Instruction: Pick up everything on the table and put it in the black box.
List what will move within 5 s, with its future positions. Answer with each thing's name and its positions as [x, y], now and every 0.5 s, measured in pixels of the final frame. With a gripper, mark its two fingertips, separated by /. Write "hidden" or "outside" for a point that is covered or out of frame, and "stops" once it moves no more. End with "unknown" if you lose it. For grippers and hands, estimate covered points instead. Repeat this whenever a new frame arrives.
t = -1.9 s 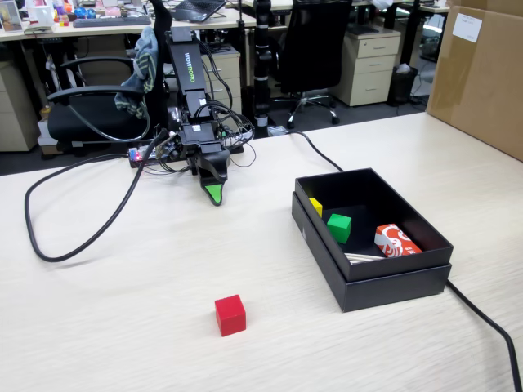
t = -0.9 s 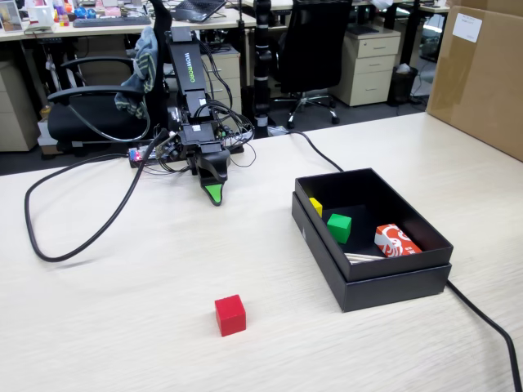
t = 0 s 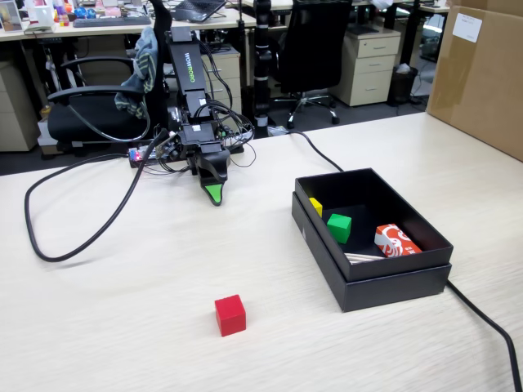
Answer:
robot gripper: [217, 204]/[223, 181] [217, 204]/[223, 181] [217, 204]/[223, 181] [217, 204]/[223, 182] [215, 203]/[221, 185] [214, 172]/[221, 163] [221, 195]/[230, 183] [223, 247]/[231, 245] [224, 299]/[231, 306] [226, 301]/[234, 312] [224, 297]/[233, 311]

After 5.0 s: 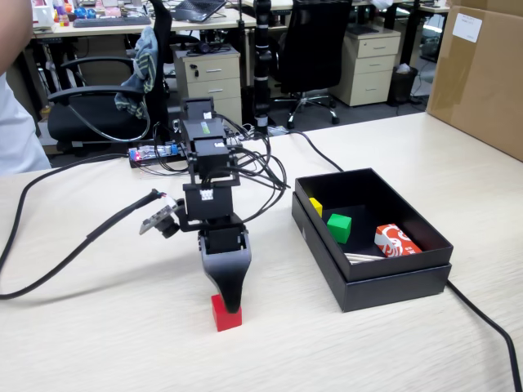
red cube: [226, 311] [226, 311] [224, 299] [222, 279] [263, 248] [315, 214] [349, 208] [351, 216] stops
robot gripper: [224, 297]/[233, 311] [223, 300]/[233, 318] [222, 297]/[229, 311] [222, 281]/[227, 294] [261, 248]/[271, 259] [310, 211]/[326, 221] [340, 197]/[368, 204] [340, 184]/[380, 185] [257, 163]/[278, 161] [225, 179]/[236, 172] [215, 200]/[221, 185]

